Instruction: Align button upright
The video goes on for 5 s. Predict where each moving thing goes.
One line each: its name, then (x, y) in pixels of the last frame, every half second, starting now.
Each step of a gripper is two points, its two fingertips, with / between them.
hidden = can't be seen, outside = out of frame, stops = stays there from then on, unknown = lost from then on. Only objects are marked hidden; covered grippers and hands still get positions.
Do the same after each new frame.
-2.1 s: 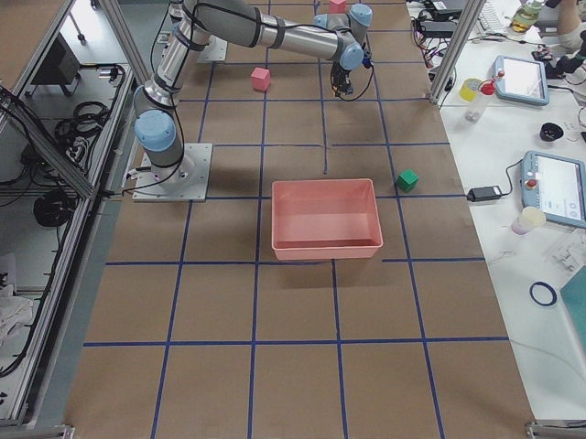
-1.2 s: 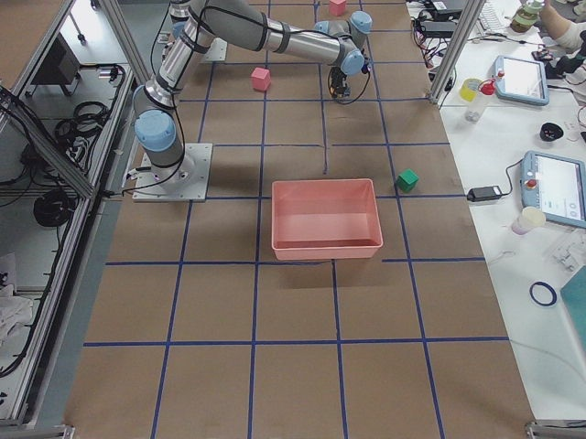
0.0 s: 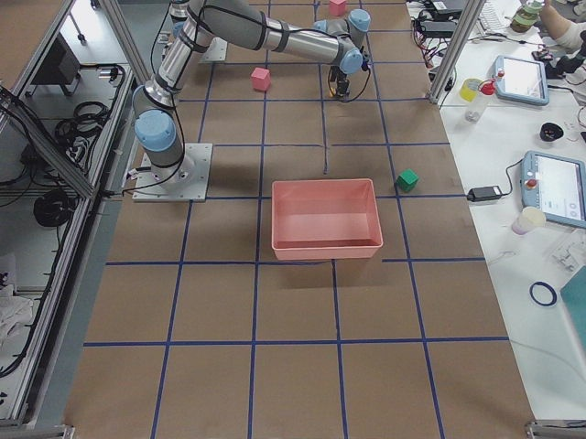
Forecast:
robot's right gripper: (332, 85)/(336, 98) (336, 69)/(341, 85) (348, 70)/(351, 88) (351, 76)/(352, 95) (352, 80)/(354, 100) (350, 73)/(353, 93) (346, 71)/(349, 91) (343, 67)/(345, 87) (333, 69)/(335, 89) (330, 69)/(333, 88) (328, 66)/(330, 86)

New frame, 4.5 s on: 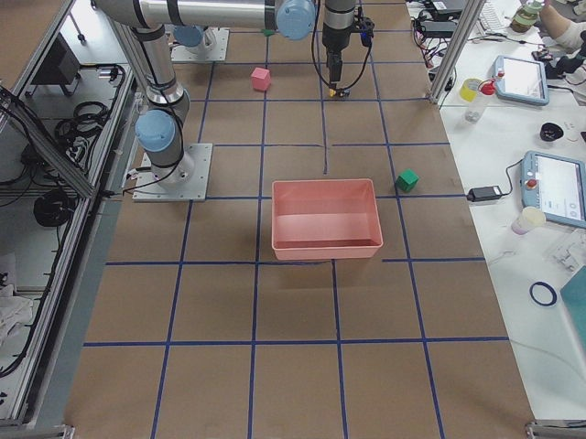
robot's left gripper: outside outside outside/(325, 7) (331, 26)/(335, 38) (324, 55)/(330, 67) (326, 75)/(332, 88) (330, 85)/(336, 97) (330, 87)/(336, 99) (328, 85)/(333, 97) (328, 82)/(330, 93) (325, 81)/(324, 93)

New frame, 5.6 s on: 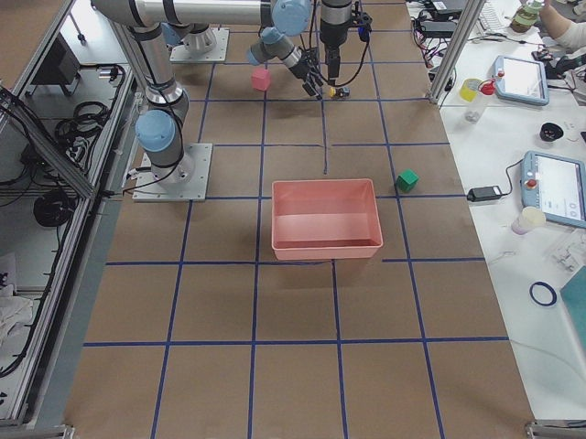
yellow-capped push button: (339, 92) (339, 92) (339, 92) (339, 92) (339, 92) (338, 89) (337, 84) (331, 81) (321, 81) (322, 83) (326, 85)
robot's left gripper: (323, 85)/(323, 98) (328, 87)/(327, 99) (331, 87)/(330, 99) (333, 88)/(333, 99) (334, 91)/(334, 97) (335, 88)/(335, 93) (332, 82)/(332, 88) (328, 74)/(329, 78) (318, 76)/(320, 79) (323, 74)/(327, 77) (325, 80)/(329, 82)

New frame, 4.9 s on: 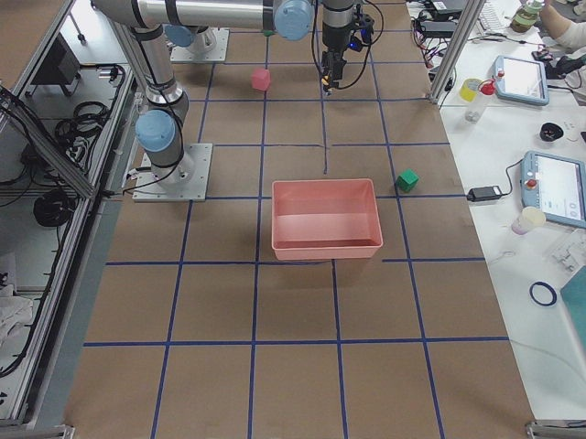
robot's left gripper: (325, 79)/(330, 82) (323, 82)/(328, 85) (321, 83)/(326, 86) (318, 80)/(328, 85) (319, 60)/(328, 67) (312, 15)/(315, 25) outside outside stops
robot's right gripper: (332, 67)/(335, 86) (332, 68)/(335, 87) (332, 68)/(334, 87) (332, 69)/(334, 87) (331, 68)/(334, 87) (329, 62)/(332, 81) (326, 58)/(330, 77) (326, 59)/(330, 78) (326, 61)/(329, 79) (323, 68)/(327, 87) (319, 75)/(323, 94)

